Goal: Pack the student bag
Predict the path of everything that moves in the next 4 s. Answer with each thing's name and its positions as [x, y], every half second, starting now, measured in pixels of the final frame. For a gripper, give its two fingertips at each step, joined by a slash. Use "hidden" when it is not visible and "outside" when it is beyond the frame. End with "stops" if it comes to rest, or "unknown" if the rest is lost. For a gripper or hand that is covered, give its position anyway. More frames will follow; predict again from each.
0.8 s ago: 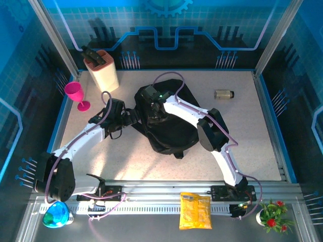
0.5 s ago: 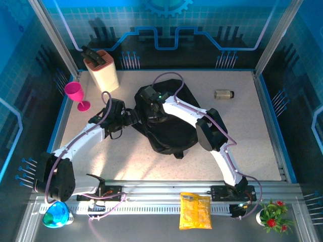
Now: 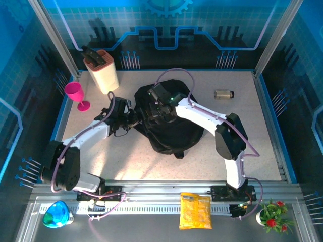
black backpack: [169, 116] [170, 116] [171, 116] [172, 115] [176, 111] [179, 107] stops
robot's left gripper: [136, 123]/[146, 116] [148, 122]/[152, 119] [150, 120]/[151, 120] [150, 120]/[150, 120] [154, 106]/[155, 105] [136, 100]/[148, 96] [94, 120]/[111, 112] [92, 120]/[110, 115] [103, 115]/[120, 114]
robot's right gripper: [157, 110]/[157, 110] [157, 112]/[157, 112] [163, 112]/[163, 112] [186, 103]/[186, 103] [195, 96]/[195, 96] [201, 86]/[218, 88] [226, 114]/[245, 119] [218, 116]/[236, 118] [212, 115]/[229, 115]

